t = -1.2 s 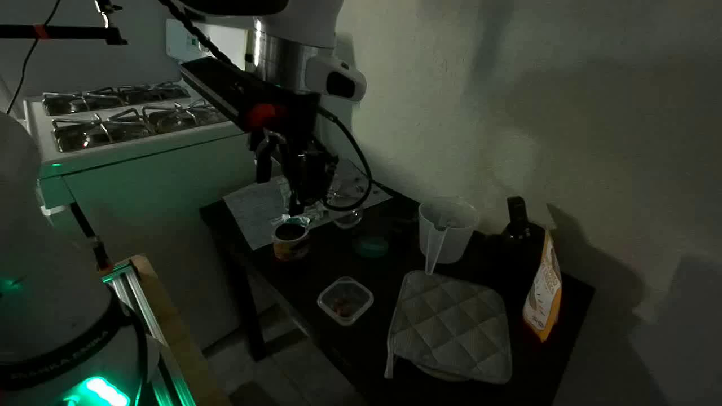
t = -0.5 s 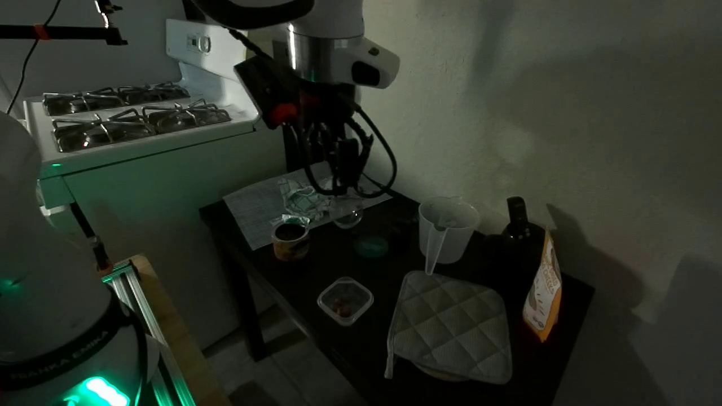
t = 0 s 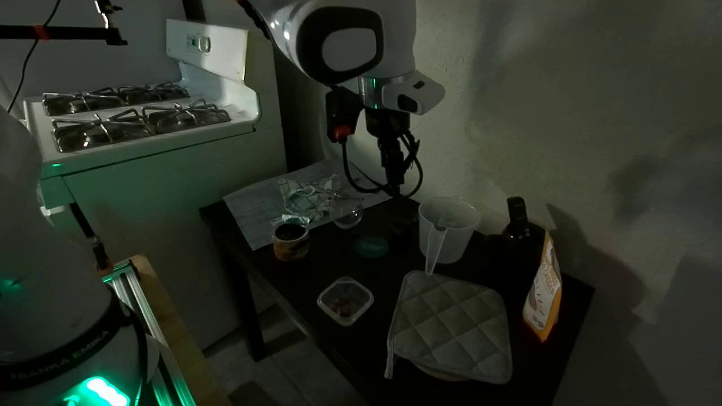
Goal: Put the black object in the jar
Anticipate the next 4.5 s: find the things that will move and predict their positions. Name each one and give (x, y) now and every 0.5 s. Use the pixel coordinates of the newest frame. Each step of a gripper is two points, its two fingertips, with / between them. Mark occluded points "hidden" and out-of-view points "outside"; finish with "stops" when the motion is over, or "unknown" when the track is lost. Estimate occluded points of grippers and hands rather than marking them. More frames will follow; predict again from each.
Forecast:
small black object: (404, 233) (404, 233) (404, 233) (404, 233) (405, 233) (407, 227) (413, 192) (427, 167) (453, 194) hidden
gripper: (395, 194)/(387, 168) (395, 208)/(391, 183) (400, 228)/(399, 205) (406, 238)/(404, 216) (403, 238)/(401, 217) (404, 238)/(402, 227) (389, 199)/(388, 189) (433, 173)/(431, 161) (461, 198)/(461, 184) (459, 212)/(458, 185)

